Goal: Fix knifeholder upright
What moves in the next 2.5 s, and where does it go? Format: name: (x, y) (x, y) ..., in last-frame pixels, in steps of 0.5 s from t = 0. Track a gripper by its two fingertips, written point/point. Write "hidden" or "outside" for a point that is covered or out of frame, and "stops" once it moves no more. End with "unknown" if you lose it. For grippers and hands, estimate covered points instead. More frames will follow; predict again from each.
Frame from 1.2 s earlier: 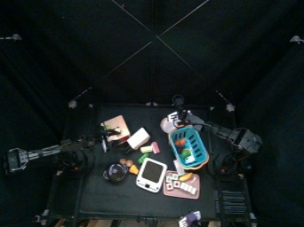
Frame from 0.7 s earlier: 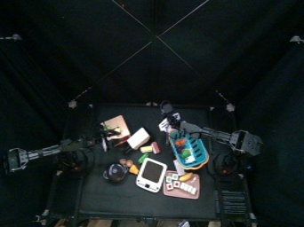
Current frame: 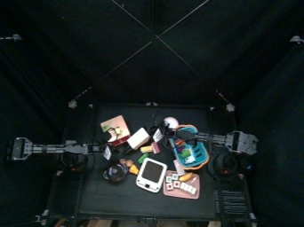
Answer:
white knife holder: (138, 139) (139, 138) (141, 136) (142, 135) (144, 134) (145, 134)
right gripper: (149, 133)/(159, 145) (146, 132)/(155, 144) (143, 131)/(151, 142) (142, 130)/(148, 141) (144, 129)/(150, 140) (145, 128)/(151, 139)

